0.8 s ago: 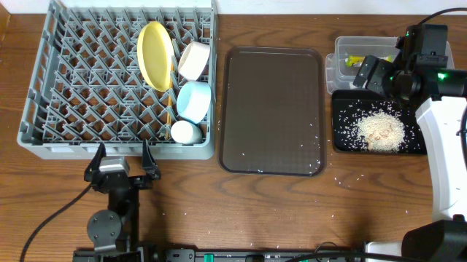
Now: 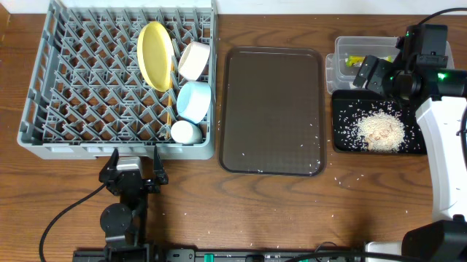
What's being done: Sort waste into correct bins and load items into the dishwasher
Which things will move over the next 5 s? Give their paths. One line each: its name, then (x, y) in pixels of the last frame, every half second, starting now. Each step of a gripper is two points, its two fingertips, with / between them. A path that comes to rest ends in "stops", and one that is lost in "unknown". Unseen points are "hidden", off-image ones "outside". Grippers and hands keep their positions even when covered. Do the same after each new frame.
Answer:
robot's right gripper: (359, 74)/(396, 89) (359, 74)/(396, 89) (359, 74)/(396, 89) (359, 74)/(396, 89) (361, 68)/(405, 81) (375, 109)/(416, 122) (358, 139)/(394, 148) (341, 147)/(379, 149) stops

